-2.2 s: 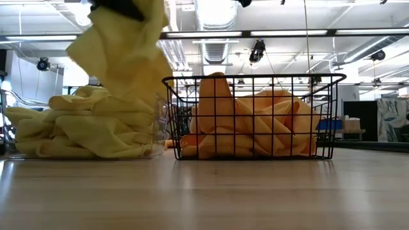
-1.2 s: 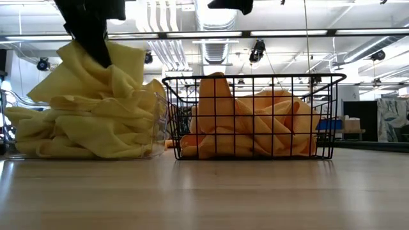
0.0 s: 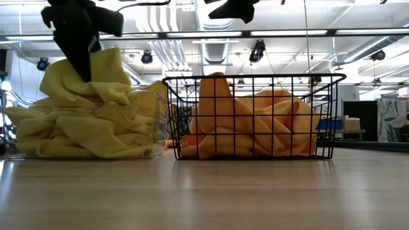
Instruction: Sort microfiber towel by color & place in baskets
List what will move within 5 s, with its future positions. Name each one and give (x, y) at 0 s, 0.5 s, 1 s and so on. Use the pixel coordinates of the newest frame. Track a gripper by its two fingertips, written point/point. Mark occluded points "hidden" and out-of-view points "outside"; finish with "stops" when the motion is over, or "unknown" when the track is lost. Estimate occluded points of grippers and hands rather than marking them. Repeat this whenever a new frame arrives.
yellow microfiber towel: (86, 80) (89, 81) (88, 80) (86, 79) (86, 79) (85, 84) (80, 95) (78, 96) (76, 94) (75, 94) (74, 98)
robot's left gripper: (91, 84)/(88, 82) (97, 66)/(94, 66) (101, 55)/(99, 56) (116, 44)/(118, 43) (124, 21)/(124, 19) (103, 62)/(103, 62) (93, 96)/(93, 96) (80, 112)/(80, 112) (86, 100)/(86, 100) (119, 58)/(119, 58) (116, 106)/(116, 106)
robot's right gripper: (206, 3)/(210, 17) (206, 3)/(210, 17) (206, 4)/(210, 17) (209, 14)/(212, 25) (210, 28)/(212, 37) (209, 27)/(212, 37) (193, 22)/(198, 33) (163, 31)/(170, 42) (170, 24)/(176, 35) (176, 20)/(181, 32) (178, 23)/(182, 34)

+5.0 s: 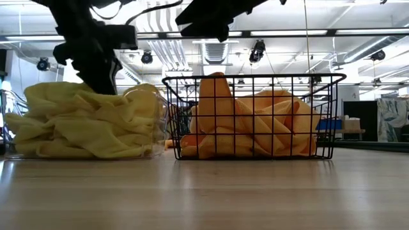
orange microfiber towel: (157, 143) (157, 143) (157, 143) (157, 143) (157, 143) (157, 143) (157, 143) (156, 134) (151, 89) (151, 50) (177, 34)
robot's left gripper: (116, 106)/(116, 106) (134, 48)/(134, 48) (142, 80)/(142, 80) (129, 111)/(129, 111) (135, 122)/(136, 122) (132, 124)/(137, 126) (131, 134)/(135, 136) (135, 127)/(135, 127) (139, 67)/(139, 67) (149, 8)/(149, 8) outside
robot's right gripper: (178, 23)/(182, 34) (195, 16)/(198, 27) (206, 23)/(208, 33) (205, 22)/(207, 32) (205, 22)/(207, 32) (206, 23)/(207, 33) (206, 23)/(207, 33) (206, 24)/(207, 34) (204, 25)/(207, 34) (194, 10)/(199, 18) outside/(187, 8)

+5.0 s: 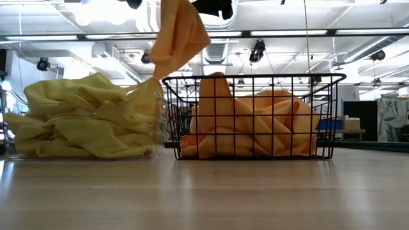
orange microfiber towel: (177, 34) (171, 33) (199, 37) (205, 55) (205, 77) (205, 98) (205, 102) stops
robot's left gripper: outside outside outside outside outside outside outside outside outside outside (109, 0)/outside
robot's right gripper: outside/(187, 8) (181, 1)/(182, 2) (204, 0)/(204, 0) (223, 35)/(223, 35) (215, 80)/(215, 80) (208, 107)/(208, 107) (210, 93)/(213, 94) (205, 67)/(210, 70) (202, 91)/(205, 92) (204, 80)/(205, 81) (225, 45)/(225, 46)

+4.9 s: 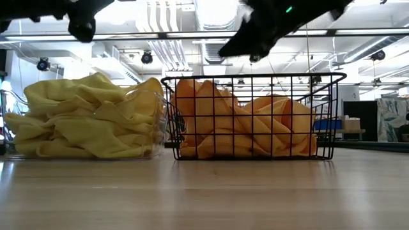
robot's left gripper: outside (101, 2)/outside (101, 1)/outside (103, 6)/outside (102, 24)/(95, 16) (97, 36)/(90, 28) (100, 35)/(96, 29) (105, 44)/(102, 39) (107, 51)/(105, 45) (108, 53)/(106, 47) (109, 55)/(107, 49)
robot's right gripper: (218, 57)/(218, 58) (260, 19)/(260, 21) (277, 7)/(276, 9) (277, 0)/(276, 2) (291, 9)/(290, 11) (318, 14)/(317, 15) (327, 20)/(325, 21) (325, 22)/(324, 23) (322, 28)/(321, 29) stops

